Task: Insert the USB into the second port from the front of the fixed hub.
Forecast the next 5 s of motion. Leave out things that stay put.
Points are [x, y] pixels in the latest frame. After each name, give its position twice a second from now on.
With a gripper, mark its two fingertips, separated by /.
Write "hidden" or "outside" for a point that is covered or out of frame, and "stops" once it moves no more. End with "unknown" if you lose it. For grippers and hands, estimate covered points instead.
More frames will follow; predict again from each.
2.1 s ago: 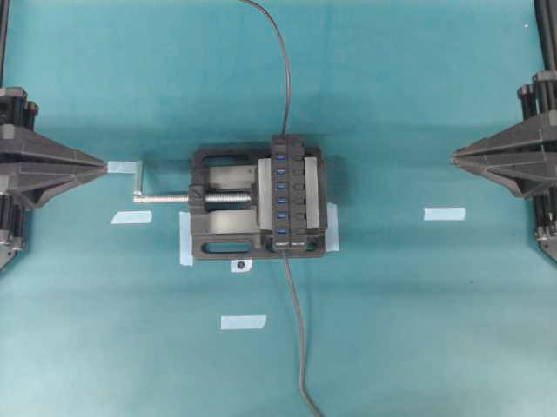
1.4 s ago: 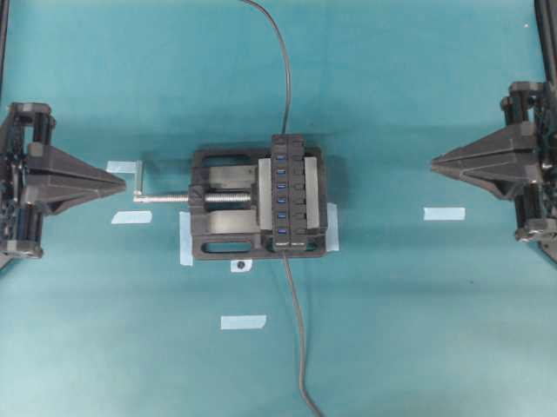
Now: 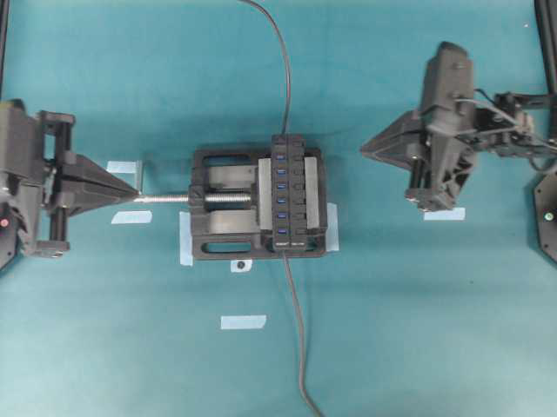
right gripper: [361, 148]/[361, 153] [339, 142]/[339, 147] [317, 135]/[317, 141] [304, 132]/[304, 137] [297, 131]/[297, 136] [295, 117]/[292, 145] [293, 110]/[287, 156] [288, 116]/[282, 161] [284, 123]/[280, 157] [280, 134]/[279, 145] [278, 136]/[278, 145]

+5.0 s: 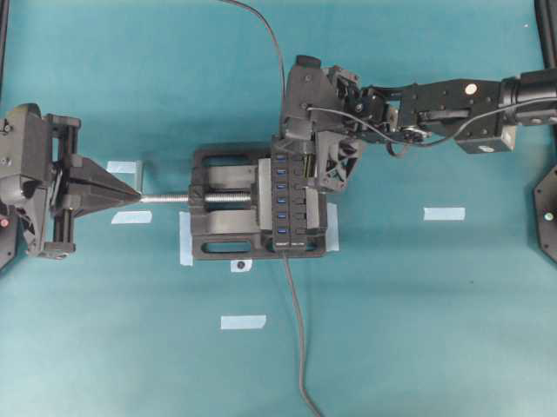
black USB plug with cable: [279, 139] [276, 138] [277, 159] [279, 180] [279, 190] [280, 201] [280, 211] stops
right gripper: [278, 136]/[278, 145] [272, 135]/[271, 144] [272, 156]/[271, 166] [272, 178]/[272, 188] [274, 188]/[274, 198] [276, 199]/[276, 208] [278, 209]/[278, 218] stops

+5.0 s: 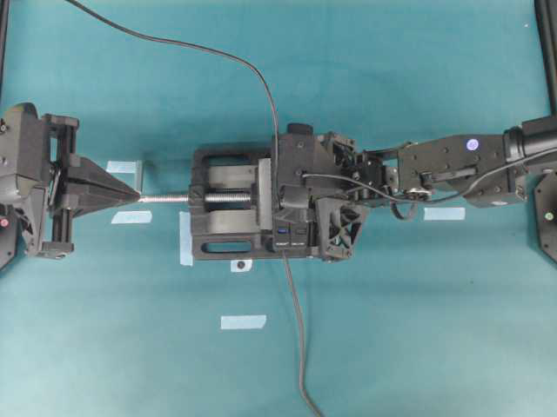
right gripper: [276, 209]/[276, 219] [278, 210]/[278, 220] [278, 210]/[278, 220] [278, 210]/[278, 220] [279, 208]/[280, 222] [281, 204]/[282, 227] [282, 201]/[283, 229] [284, 199]/[285, 229] [286, 200]/[287, 229] stops

